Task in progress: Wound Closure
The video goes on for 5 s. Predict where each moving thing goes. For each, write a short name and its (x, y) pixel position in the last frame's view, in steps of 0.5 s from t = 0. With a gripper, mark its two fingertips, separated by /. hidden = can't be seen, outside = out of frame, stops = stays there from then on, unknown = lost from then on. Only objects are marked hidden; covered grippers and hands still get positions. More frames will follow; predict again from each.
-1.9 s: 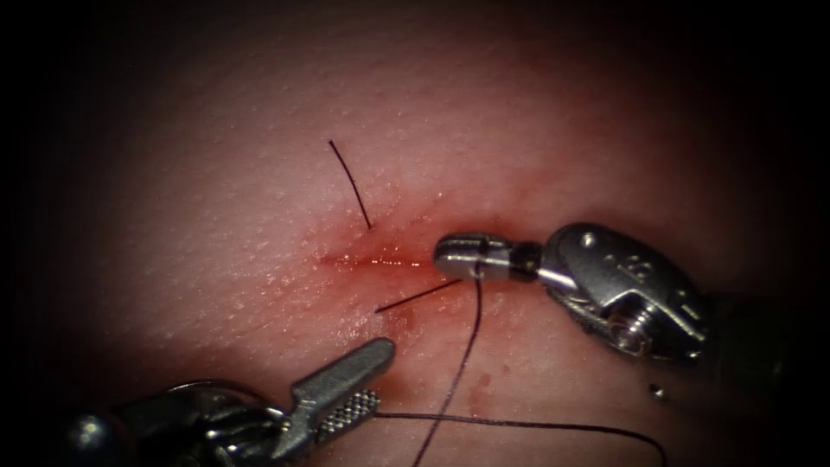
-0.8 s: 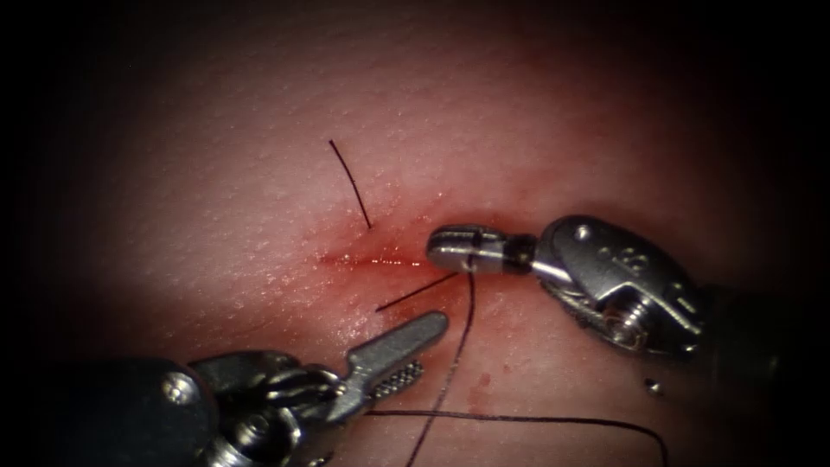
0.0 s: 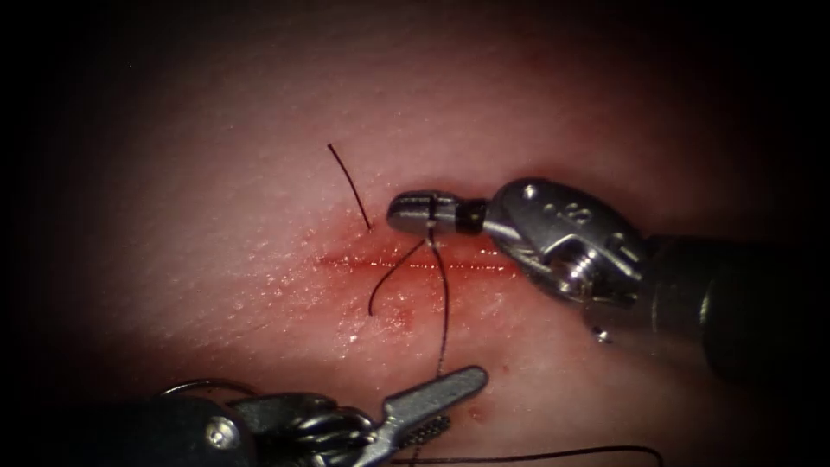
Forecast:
black suture thread: (445, 335) (447, 326) (434, 316) (406, 323) (357, 325) (299, 314) (254, 298) (273, 286) (291, 313) (300, 308) (310, 306)
curved suture needle: (222, 397) (223, 395) (224, 400) (220, 408) (213, 413) (205, 415) (198, 416) (198, 416) (198, 416) (199, 407) (208, 405)
left gripper: (485, 375)/(449, 423) (475, 414)/(448, 451) (456, 445)/(439, 464) (402, 442)/(393, 454) (314, 438)/(309, 450) (219, 449)/(215, 460) (143, 458)/(140, 465) outside (215, 398)/(211, 409) (228, 357)/(224, 367) (270, 335)/(266, 345)
right gripper: (389, 206)/(388, 218) (383, 184)/(381, 194) (380, 176)/(378, 187) (379, 171)/(374, 195) (390, 175)/(383, 203) (408, 187)/(404, 205) (405, 188)/(403, 199) (337, 171)/(336, 181) (295, 206)/(297, 218) (295, 245)/(298, 257) (307, 267)/(311, 280)

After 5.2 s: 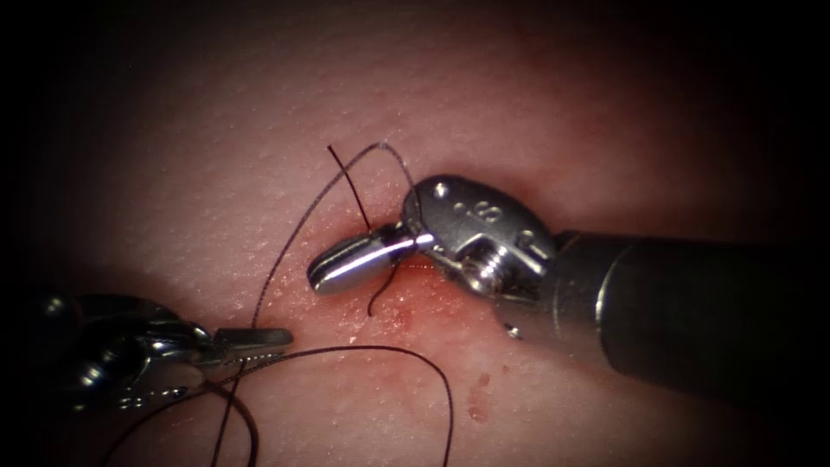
black suture thread: (315, 310) (342, 315) (356, 321) (362, 325) (364, 327) (364, 325) (366, 324) (366, 324) (363, 322) (373, 328) (368, 331)
curved suture needle: (213, 406) (224, 416) (230, 431) hidden hidden hidden hidden hidden hidden hidden (224, 434)
left gripper: (290, 336)/(287, 345) (337, 342)/(334, 352) (358, 375)/(354, 385) (370, 399)/(367, 408) (389, 408)/(385, 416) (398, 407)/(394, 416) (401, 409)/(397, 417) (402, 409)/(398, 417) (402, 403)/(398, 413) (401, 414)/(398, 422) (372, 383)/(370, 391)
right gripper: (309, 272)/(314, 285) (303, 261)/(308, 274) (294, 224)/(296, 237) (284, 203)/(285, 215) (272, 197)/(272, 209) (263, 187)/(263, 198) (264, 184)/(264, 196) (267, 180)/(266, 207) (266, 169)/(265, 233) (287, 182)/(279, 256) (304, 232)/(314, 307)

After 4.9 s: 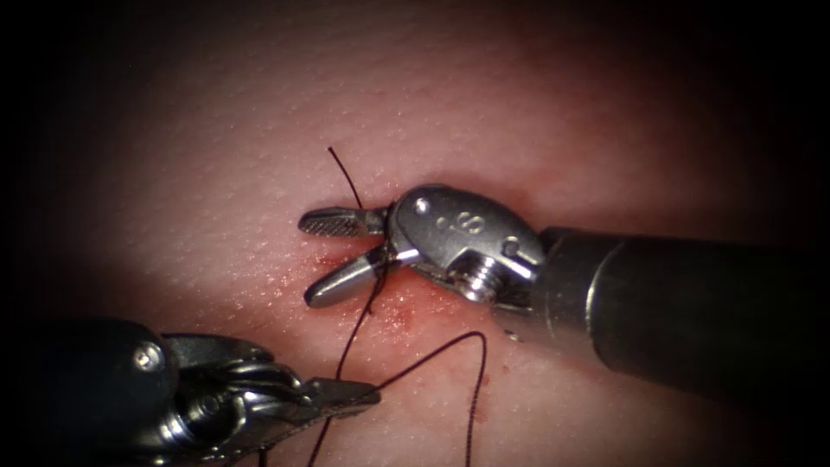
black suture thread: (371, 331) (355, 333) (340, 330) (345, 326) (353, 324) (363, 324) (362, 327) (361, 331) (369, 330) stops
curved suture needle: (226, 437) (217, 420) (213, 409) stops
left gripper: (379, 392)/(376, 400) (348, 348)/(345, 357) (341, 306)/(338, 314) (343, 285)/(340, 294) (352, 282)/(350, 291) (367, 292)/(364, 301) (356, 286)/(354, 295) (349, 273)/(347, 282) (376, 268)/(373, 277) (398, 288)/(395, 297) (406, 299)/(404, 307)
right gripper: (300, 223)/(306, 300) (324, 269)/(348, 339) (337, 305)/(379, 377) (346, 316)/(390, 379) (341, 297)/(378, 354) (327, 258)/(350, 310) (338, 263)/(362, 310) (351, 287)/(375, 333) (344, 296)/(367, 344) (340, 277)/(361, 313) (327, 245)/(343, 274)

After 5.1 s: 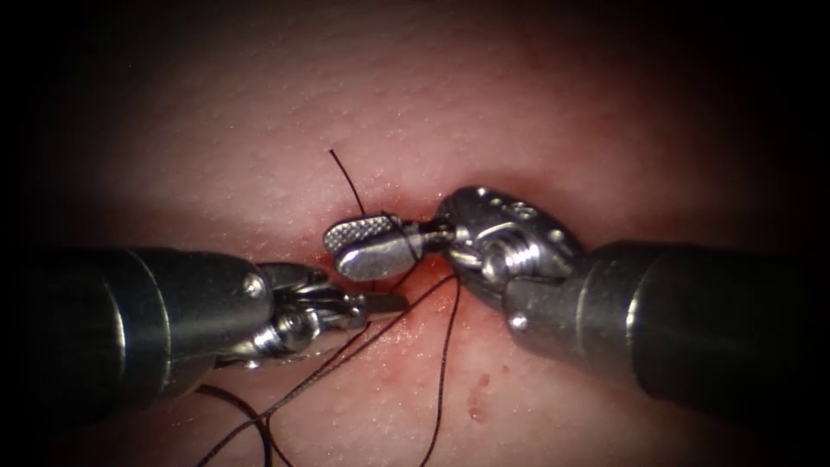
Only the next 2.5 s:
left gripper: (407, 301)/(405, 309) (403, 307)/(400, 315) (402, 313)/(399, 320) (410, 314)/(407, 322) (420, 311)/(418, 319) (425, 309)/(422, 317)
right gripper: (324, 239)/(338, 266) (312, 231)/(328, 277) (311, 233)/(314, 291) (323, 215)/(306, 265) (351, 202)/(323, 246) (384, 188)/(349, 232)

